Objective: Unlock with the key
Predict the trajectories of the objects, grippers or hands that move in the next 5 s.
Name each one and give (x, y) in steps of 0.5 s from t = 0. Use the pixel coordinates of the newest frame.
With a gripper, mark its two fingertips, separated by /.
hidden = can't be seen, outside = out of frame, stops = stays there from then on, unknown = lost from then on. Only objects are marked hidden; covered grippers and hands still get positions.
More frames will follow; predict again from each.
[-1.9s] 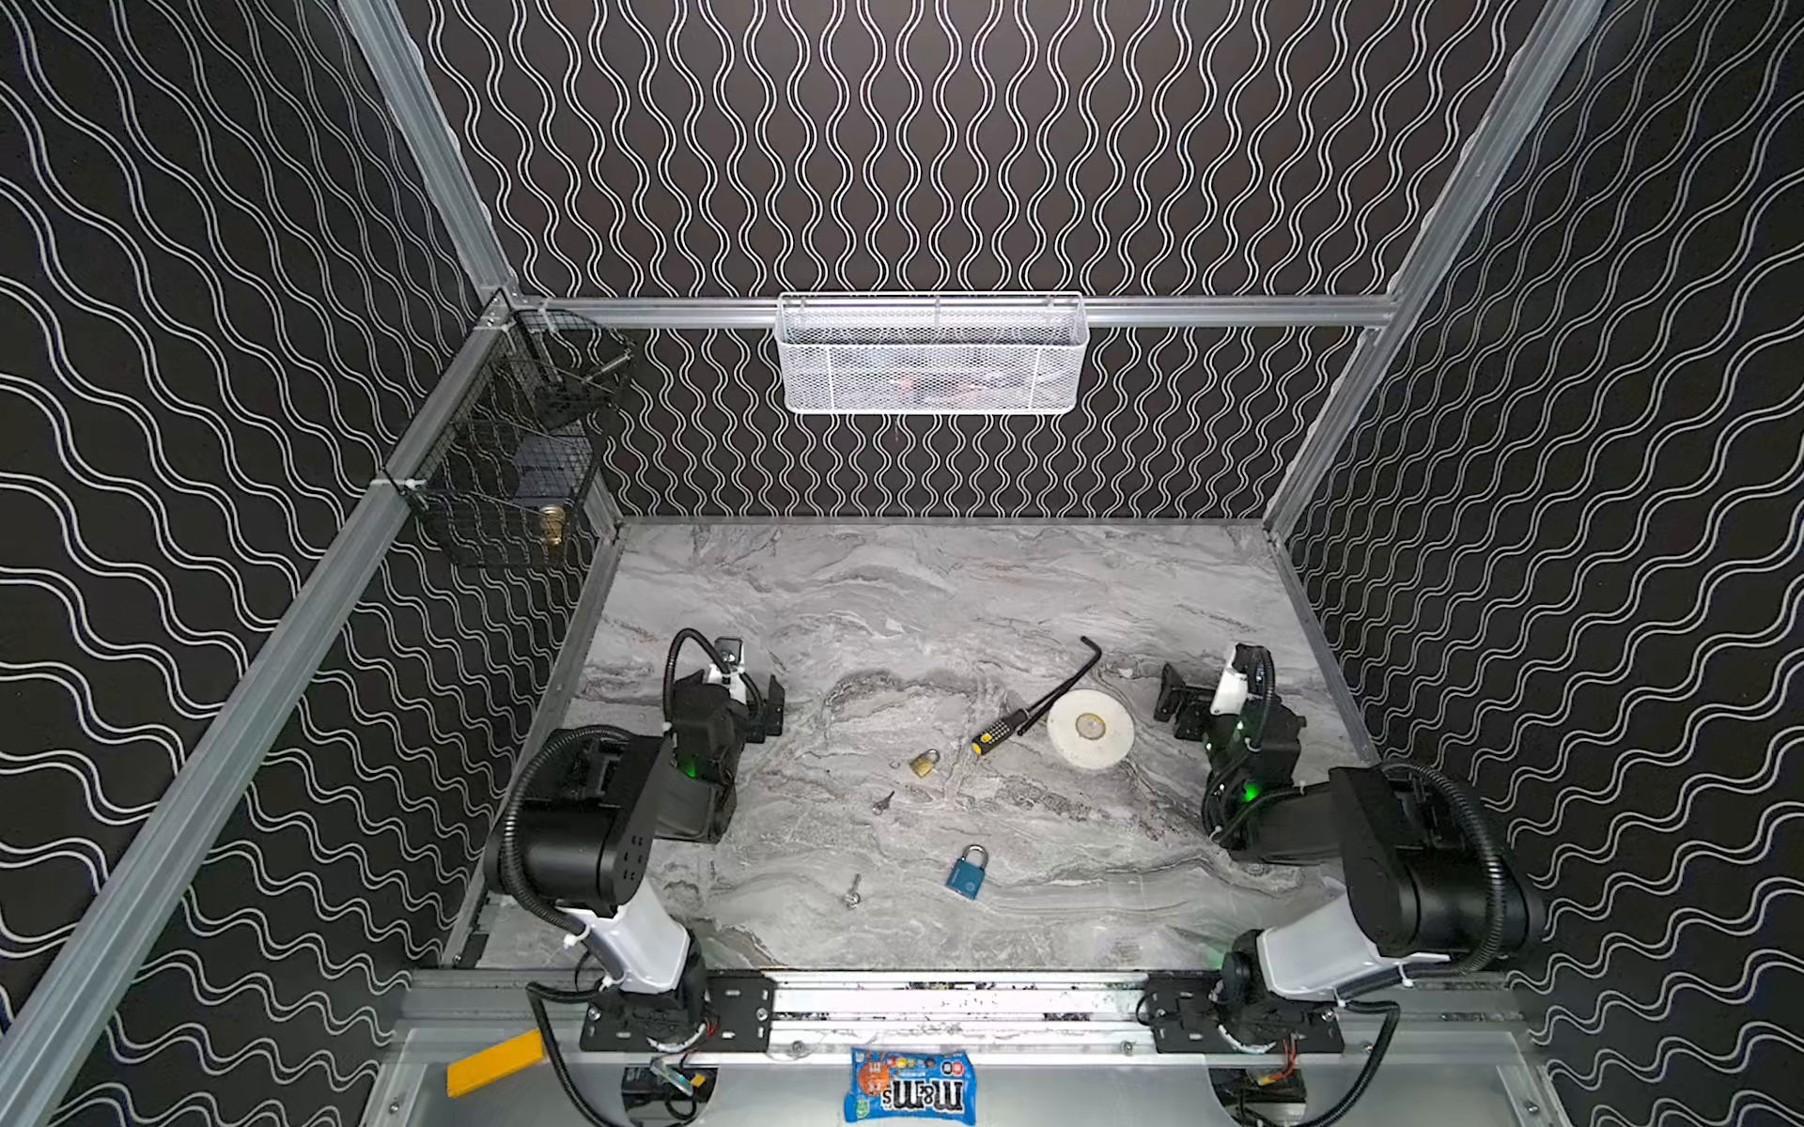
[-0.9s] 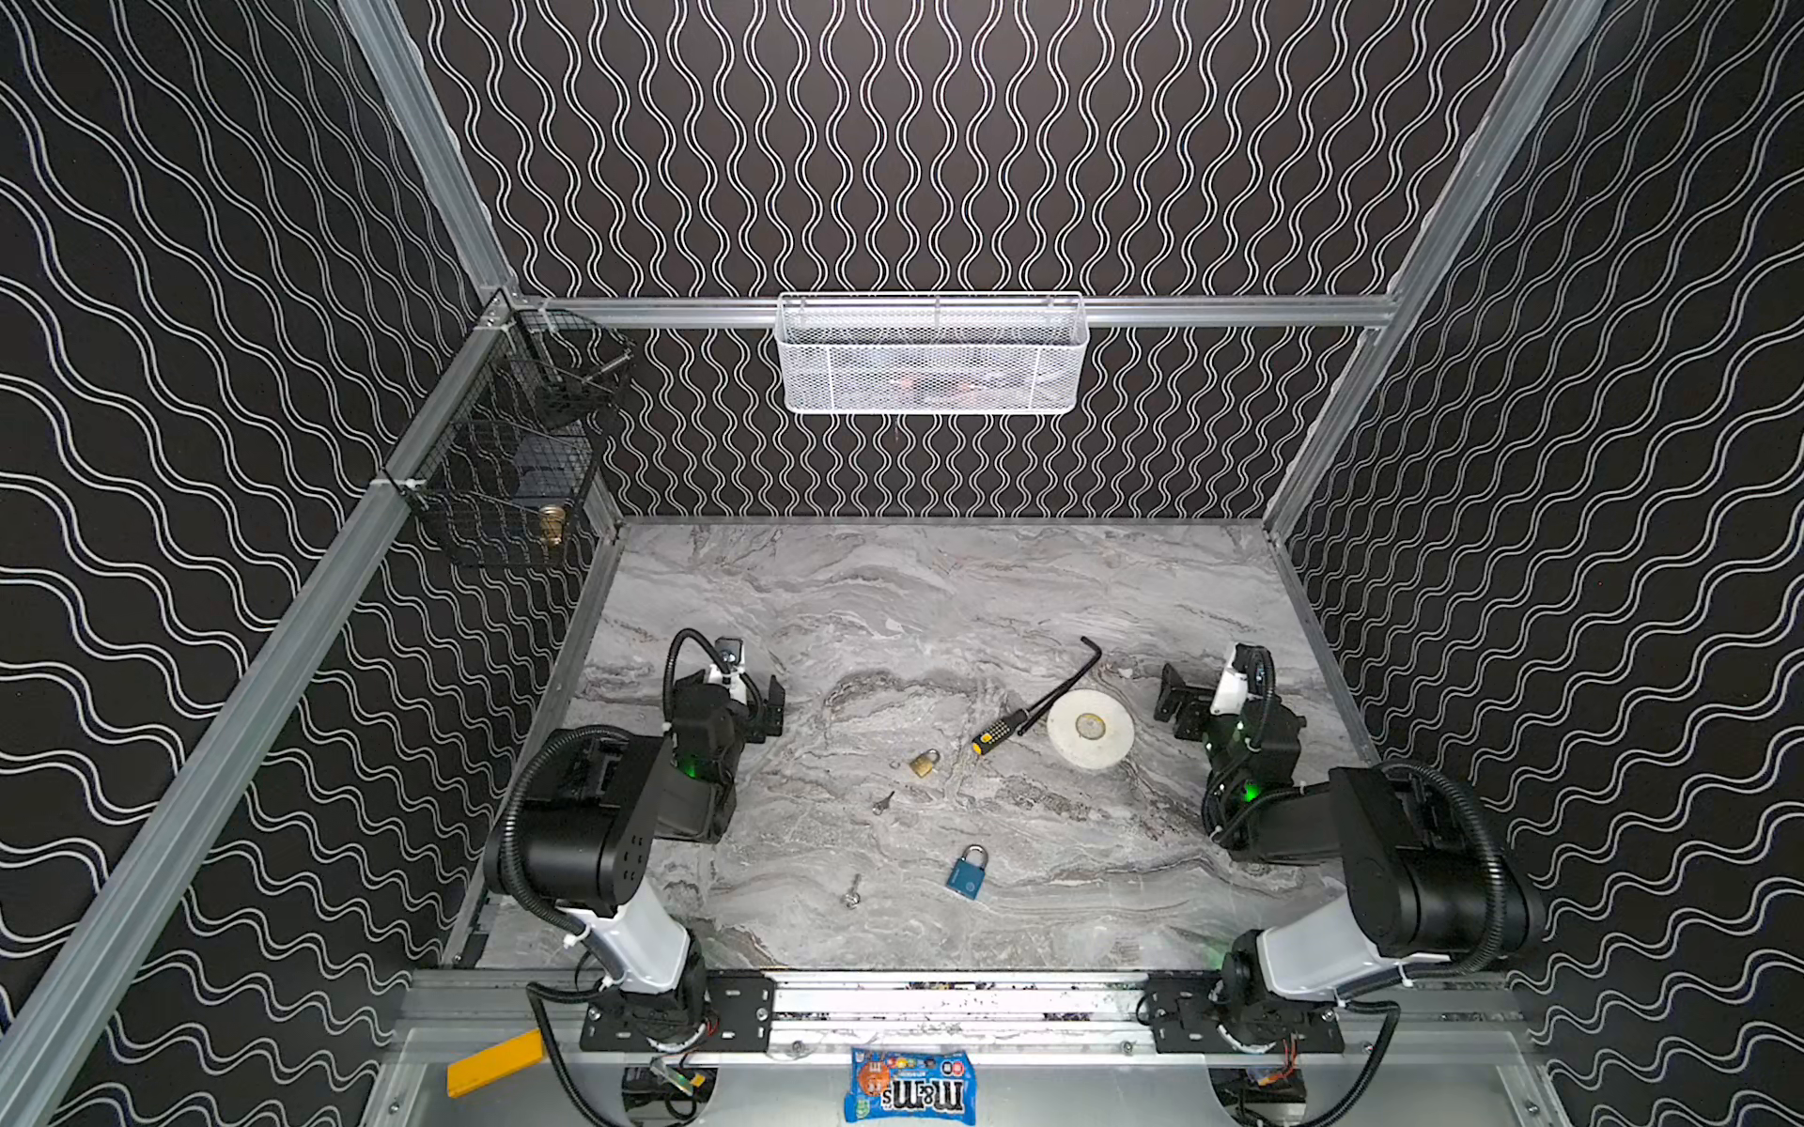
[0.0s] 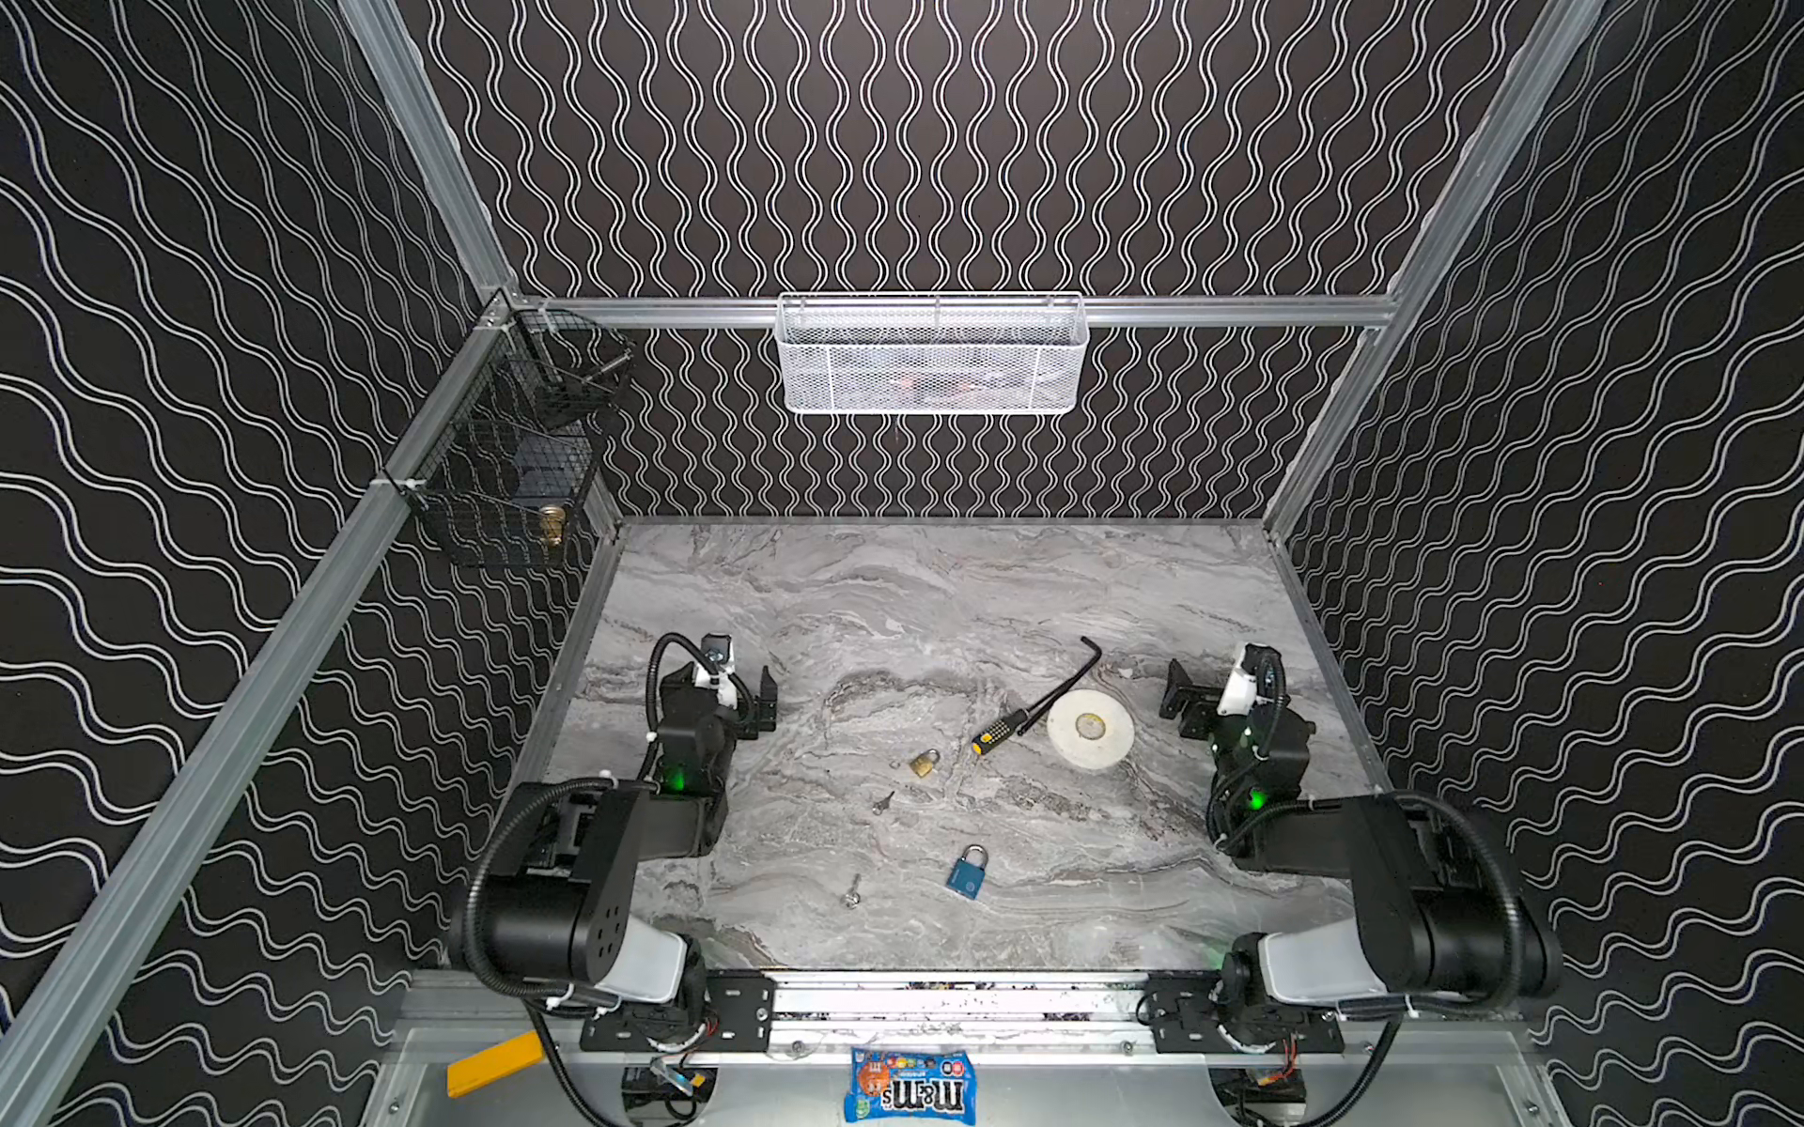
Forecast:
robot's left gripper: (695, 667)/(763, 670) (676, 652)/(748, 648) (677, 682)/(740, 654) (715, 705)/(771, 678) (767, 751)/(826, 734) (747, 780)/(813, 760) (724, 804)/(792, 776) (713, 810)/(781, 777) (700, 815)/(768, 778) stops
robot's right gripper: (1174, 662)/(1244, 670) (1194, 623)/(1263, 637) (1179, 636)/(1229, 669) (1112, 661)/(1158, 688) (996, 737)/(1048, 741) (920, 818)/(969, 805) (878, 869)/(916, 849) (855, 892)/(884, 874) (844, 904)/(869, 888) (833, 901)/(859, 884) (860, 884)/(886, 868)

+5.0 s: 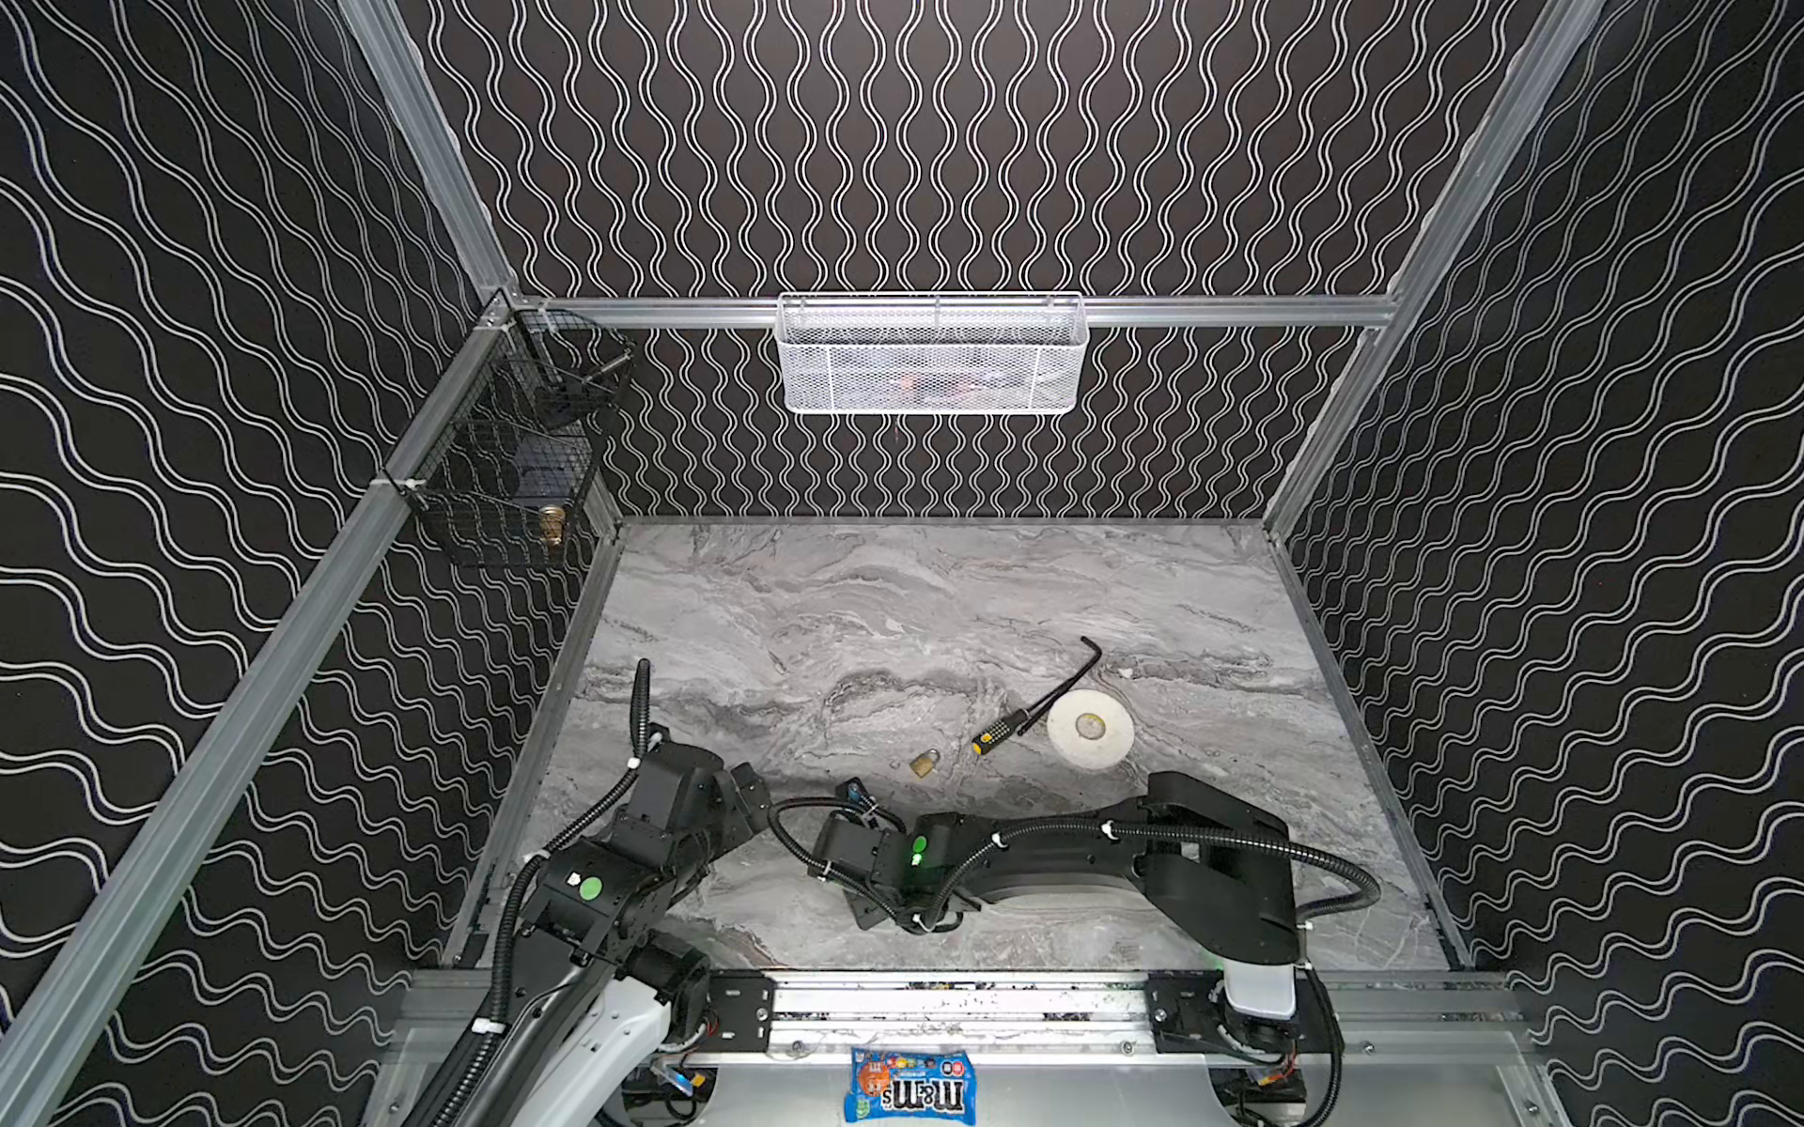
robot's left gripper: (698, 826)/(764, 786) (709, 825)/(774, 784) (737, 827)/(799, 789) (732, 827)/(793, 789) (729, 830)/(791, 792) (736, 828)/(796, 789) (762, 822)/(813, 782) (754, 822)/(808, 782) (750, 828)/(805, 788) (749, 828)/(804, 788) (759, 816)/(811, 774)
robot's right gripper: (860, 884)/(886, 868) (874, 871)/(901, 856) (880, 876)/(899, 866) (880, 875)/(893, 868) (877, 871)/(880, 869) (884, 870)/(884, 870) (889, 853)/(889, 853) (873, 868)/(883, 862) (874, 875)/(882, 869) (879, 872)/(879, 872) (892, 836)/(892, 836)

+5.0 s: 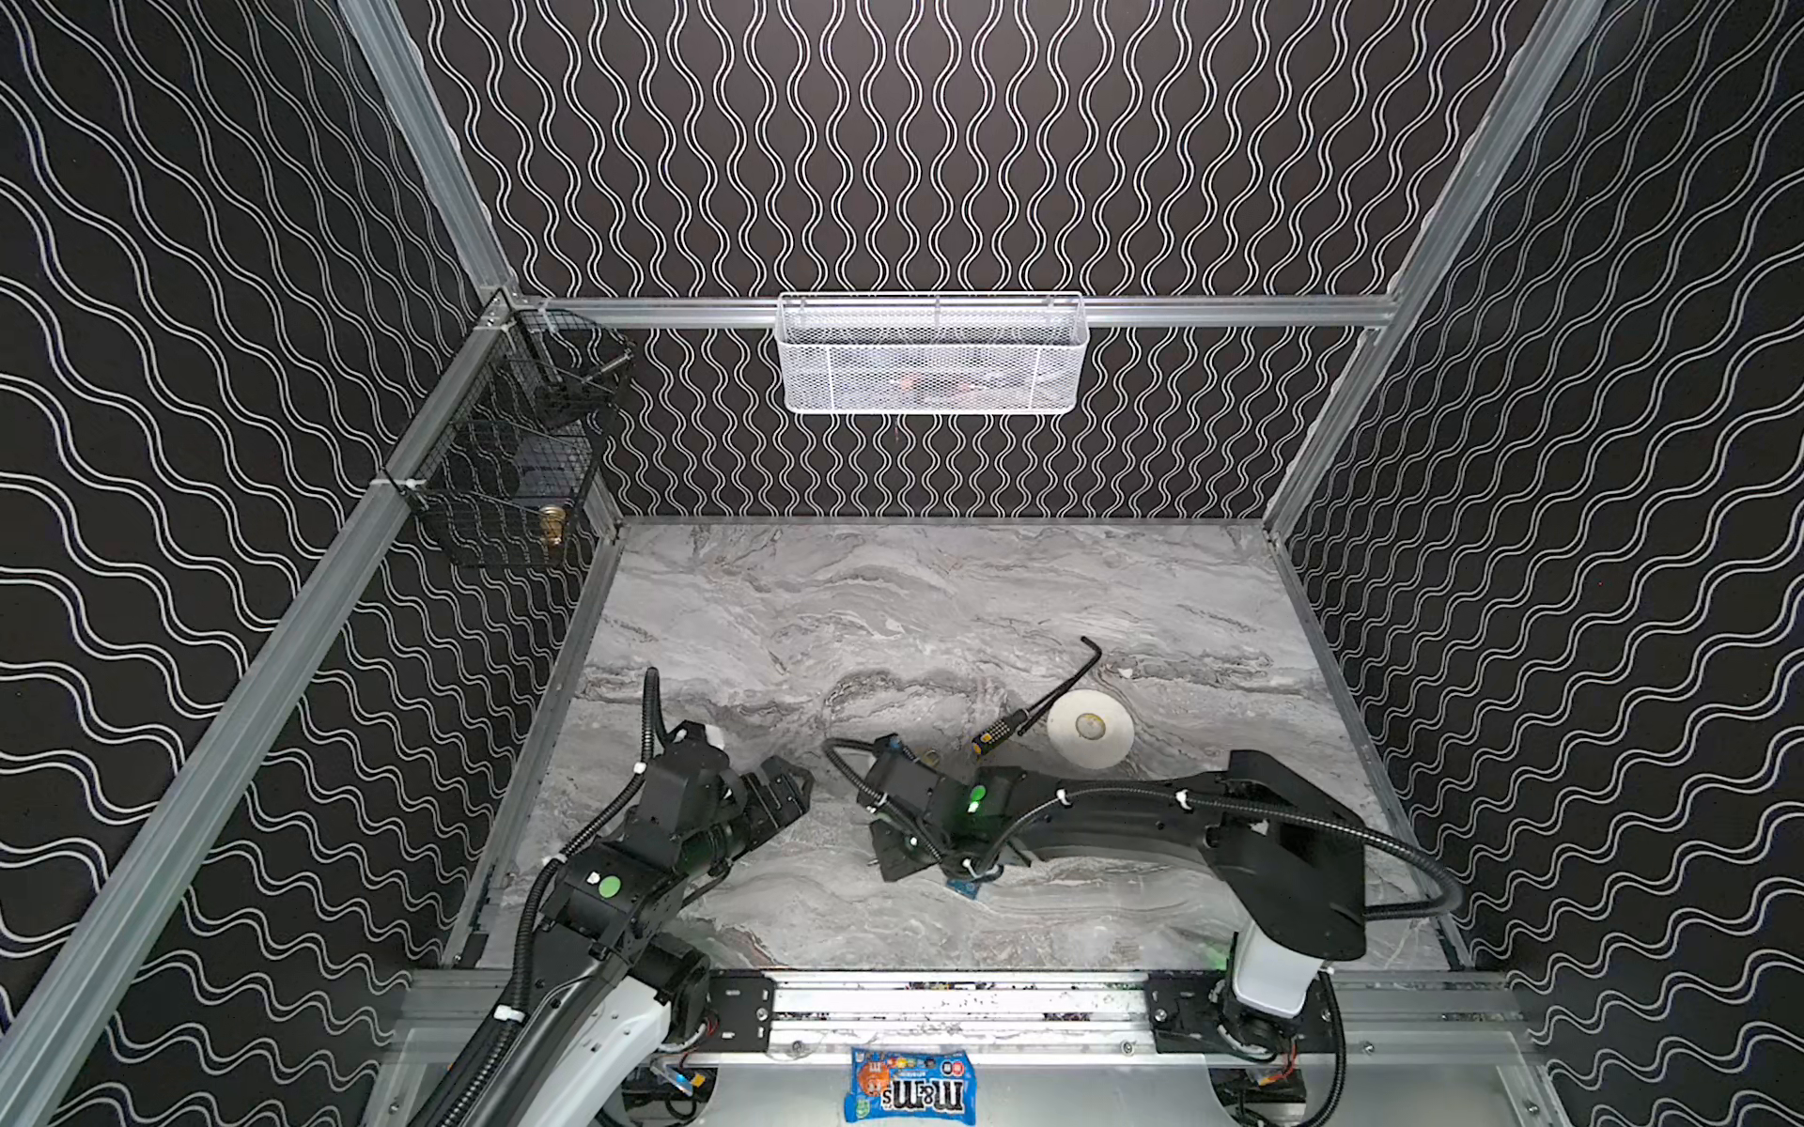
small silver key: hidden hidden hidden hidden hidden (905, 741) (901, 735) (905, 712) (939, 702) (954, 697) (956, 696)
robot's left gripper: (756, 818)/(810, 777) (801, 766)/(843, 726) (872, 742)/(904, 716) (894, 730)/(911, 715) (899, 728)/(906, 721) (901, 722)/(901, 722) (894, 717)/(894, 716) (894, 684)/(894, 684) (946, 683)/(946, 683) (960, 683)/(961, 683) (964, 683)/(964, 683)
robot's right gripper: (889, 841)/(890, 841) (926, 762)/(927, 762) (932, 728)/(932, 728) (924, 725)/(925, 725) (917, 723)/(917, 723) (912, 725)/(913, 725) (910, 714)/(930, 717) (951, 723)/(984, 721) (969, 728)/(984, 718) (962, 719)/(967, 708) (955, 711)/(957, 705)

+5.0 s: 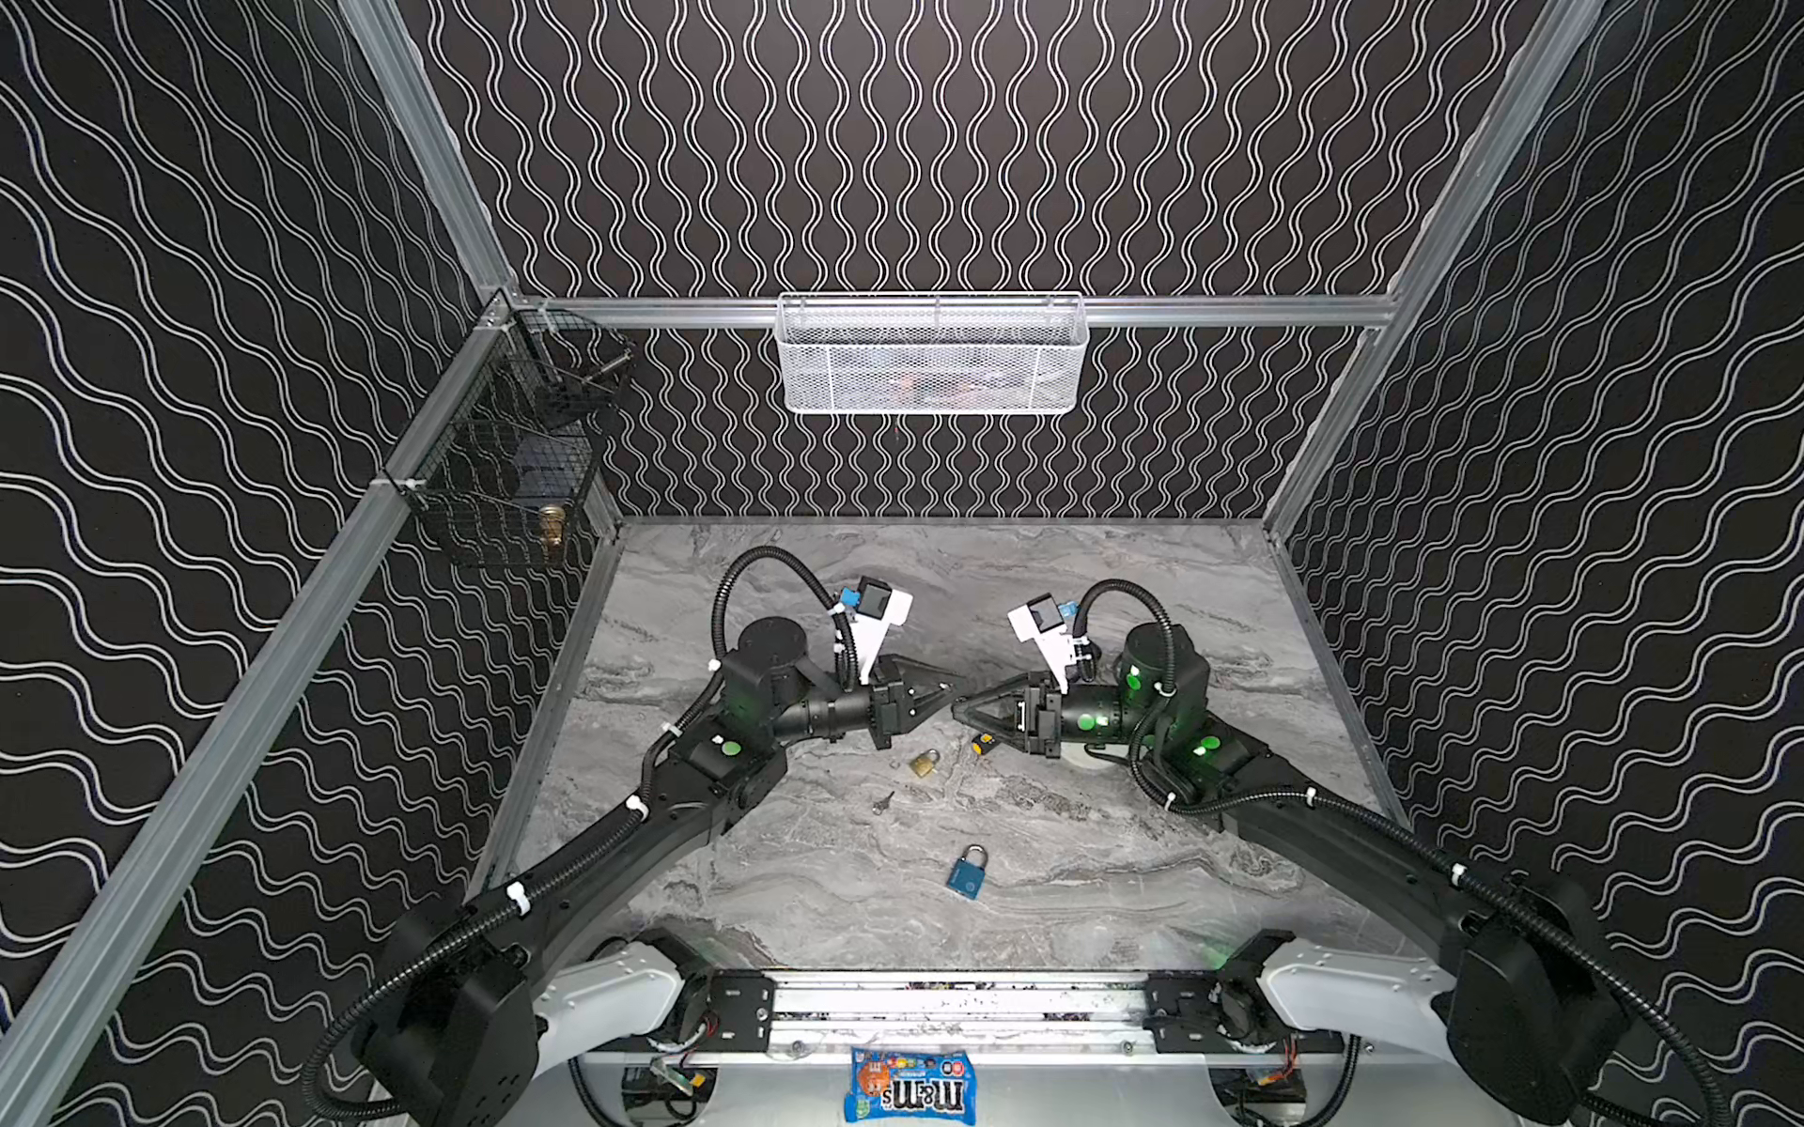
small silver key: (956, 696) (958, 699) (974, 706) (1001, 735) (1026, 772) hidden hidden hidden hidden hidden hidden
robot's left gripper: (964, 682)/(964, 683) (965, 682)/(965, 682) (958, 664)/(973, 686) (934, 719)/(972, 733) (933, 847)/(988, 872) (943, 869)/(998, 896) (943, 869)/(992, 885) (955, 873)/(1000, 887) (957, 880)/(995, 888) stops
robot's right gripper: (955, 711)/(956, 704) (954, 709)/(954, 709) (962, 714)/(962, 713) (1005, 748)/(1005, 748) (1043, 809)/(1044, 809) (1054, 824)/(1054, 824) (1053, 822)/(1054, 822) stops

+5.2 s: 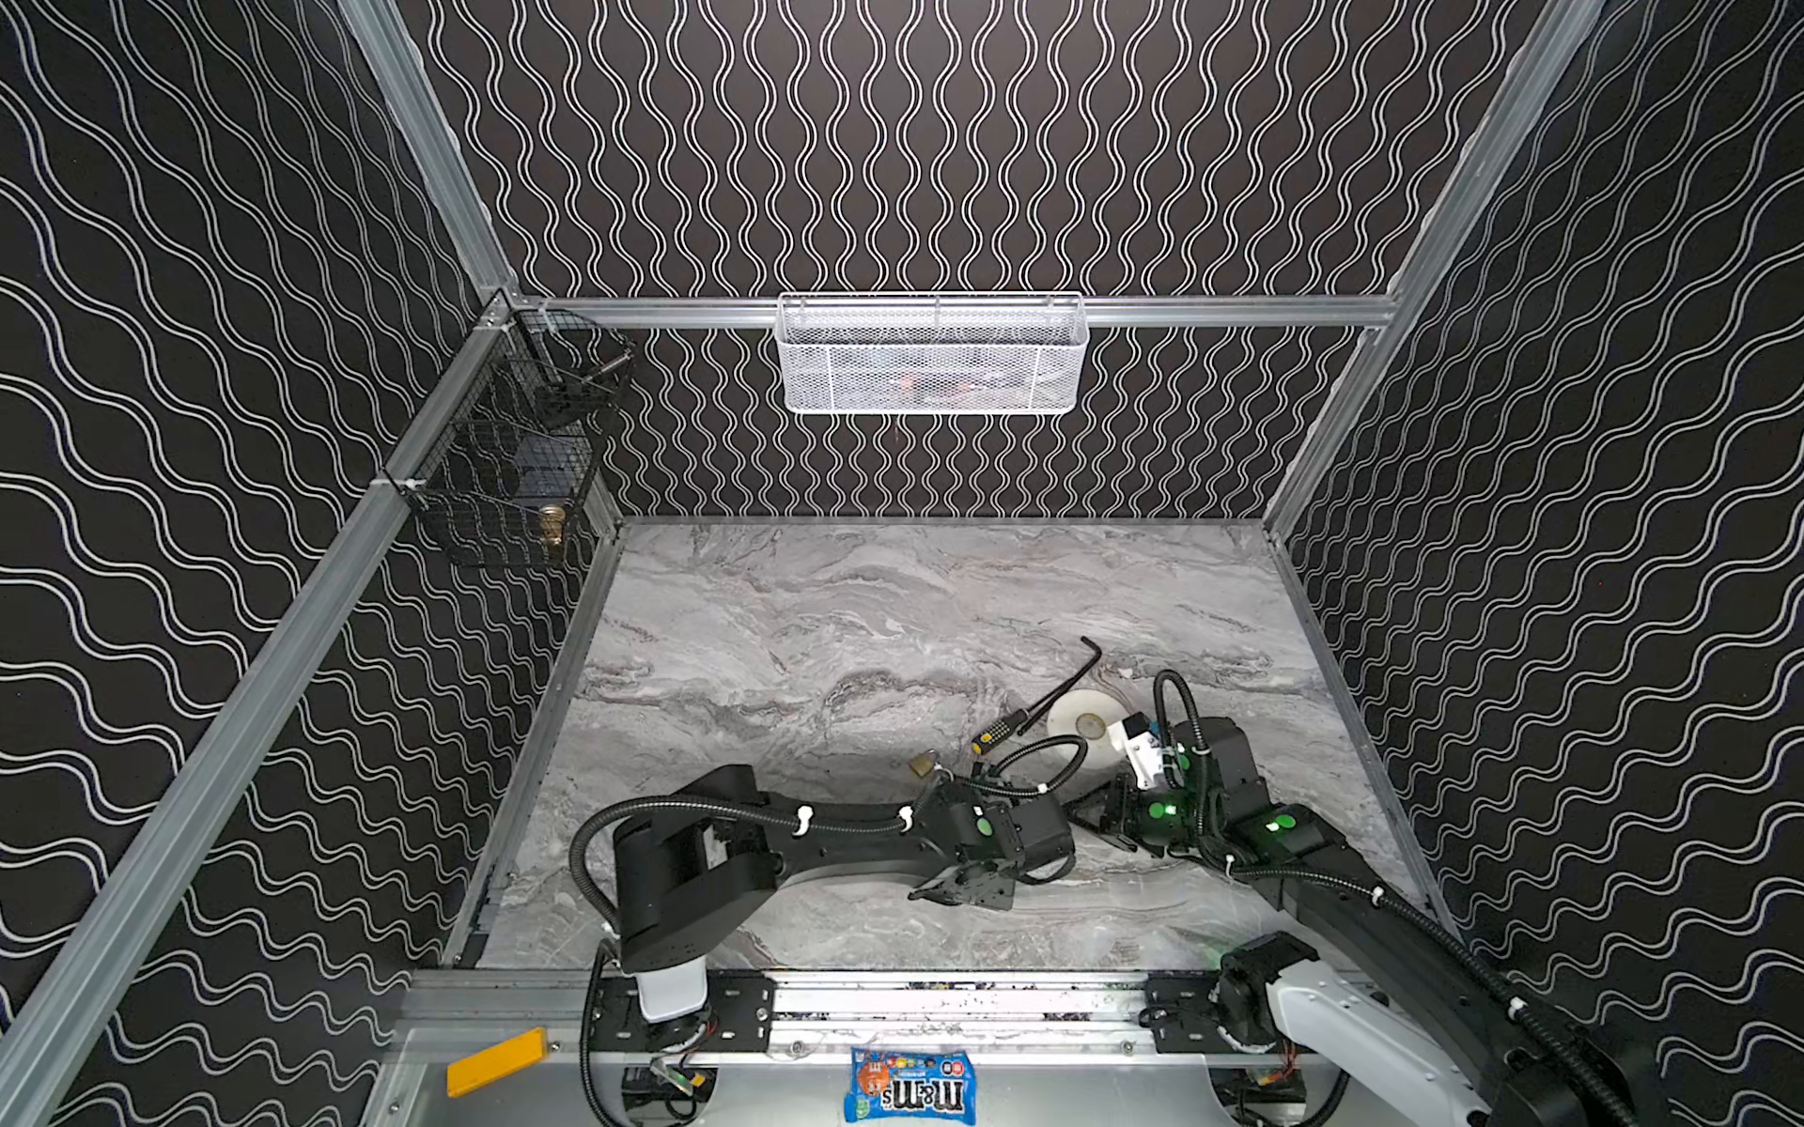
robot's left gripper: (956, 873)/(984, 879) (922, 824)/(952, 823) (897, 772)/(925, 763) (888, 760)/(914, 748) stops
robot's right gripper: (1062, 810)/(1062, 810) (1038, 792)/(1039, 792) (974, 814)/(975, 814) (933, 815)/(933, 815) (913, 816)/(913, 816) (911, 803)/(911, 803) (910, 800)/(911, 800) (917, 788)/(917, 788) (916, 786)/(916, 786) stops

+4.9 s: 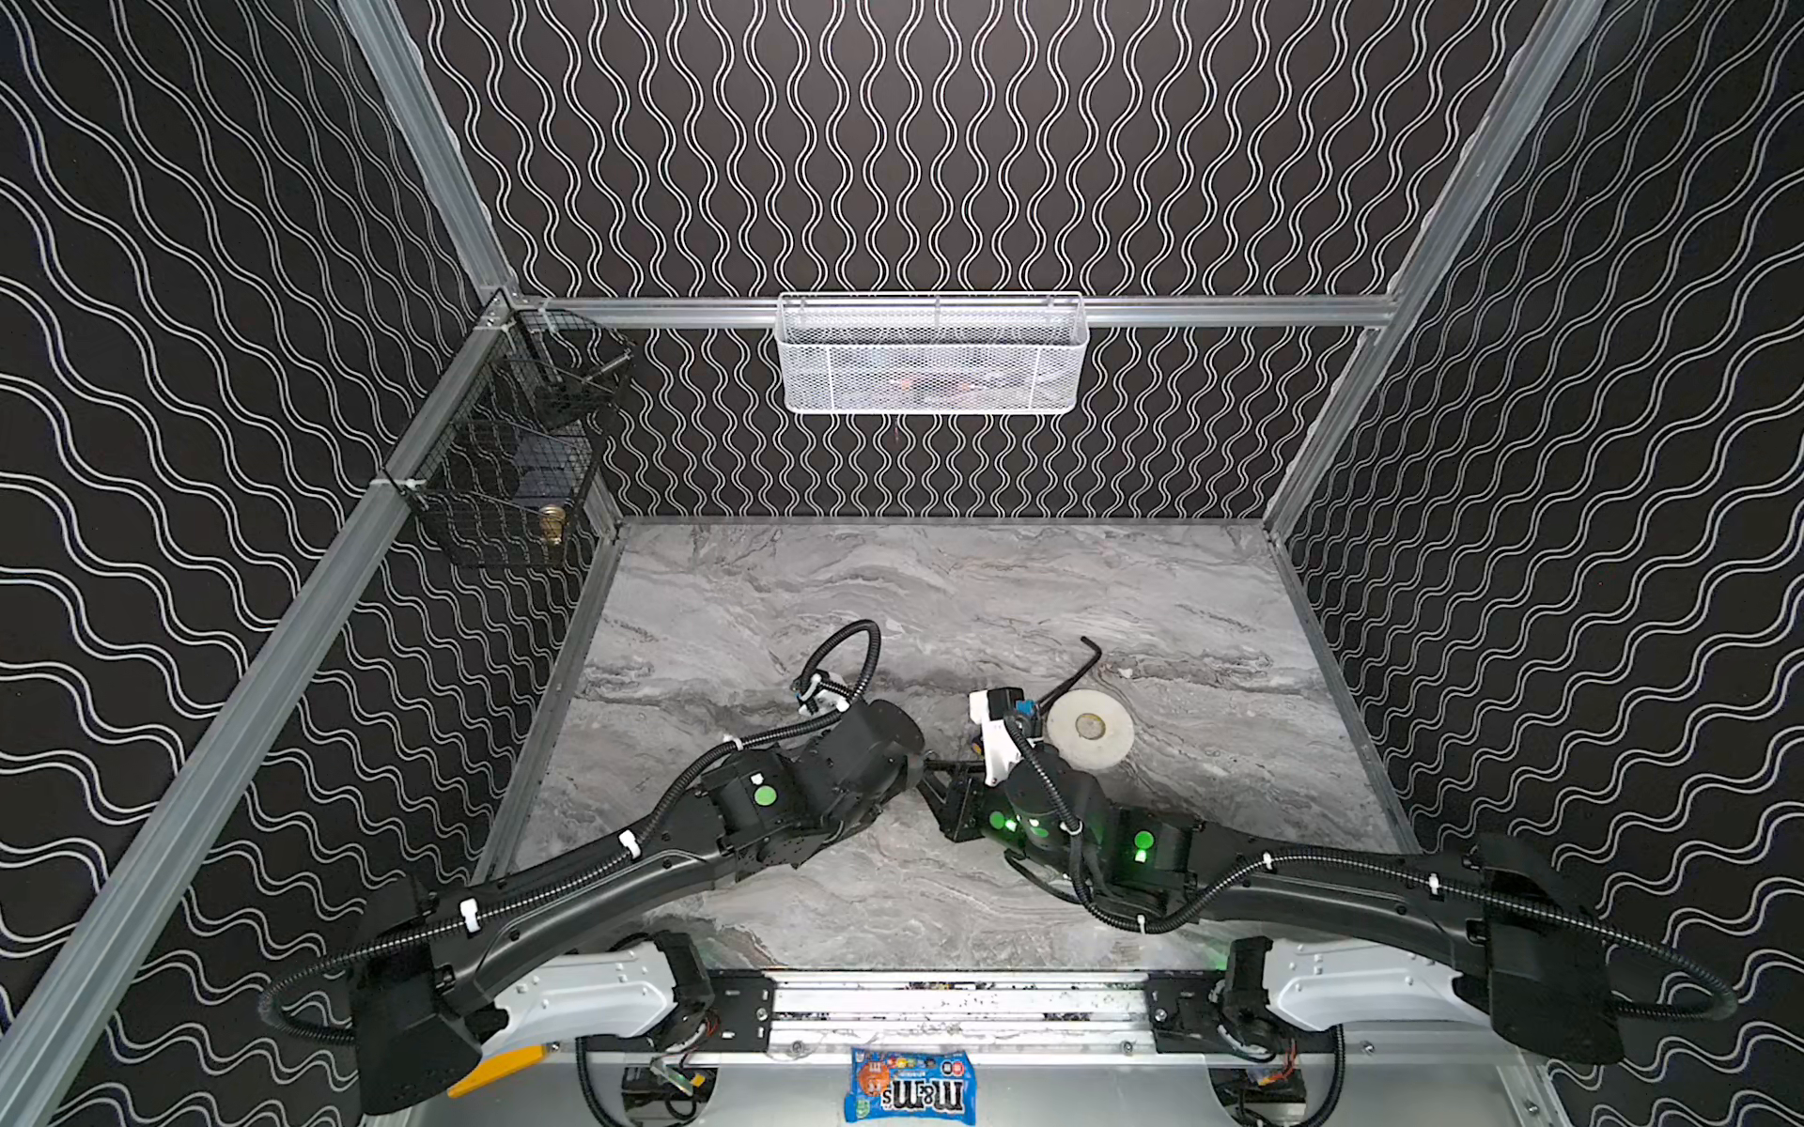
robot's left gripper: (891, 754)/(913, 737) (884, 749)/(906, 732) (886, 749)/(908, 732) (889, 743)/(912, 727) (890, 736)/(912, 720) (886, 736)/(908, 720) (884, 737)/(906, 720) (884, 736)/(905, 718) (888, 729)/(909, 711) (895, 720)/(914, 702) (891, 716)/(908, 697)
robot's right gripper: (911, 769)/(921, 768) (914, 784)/(919, 784) (916, 774)/(917, 774) (912, 762)/(913, 762) (911, 759)/(920, 758) (914, 754)/(924, 756) (904, 751)/(911, 753) (903, 757)/(906, 758) (906, 749)/(907, 749) (908, 738)/(909, 738) (902, 732)/(903, 733)

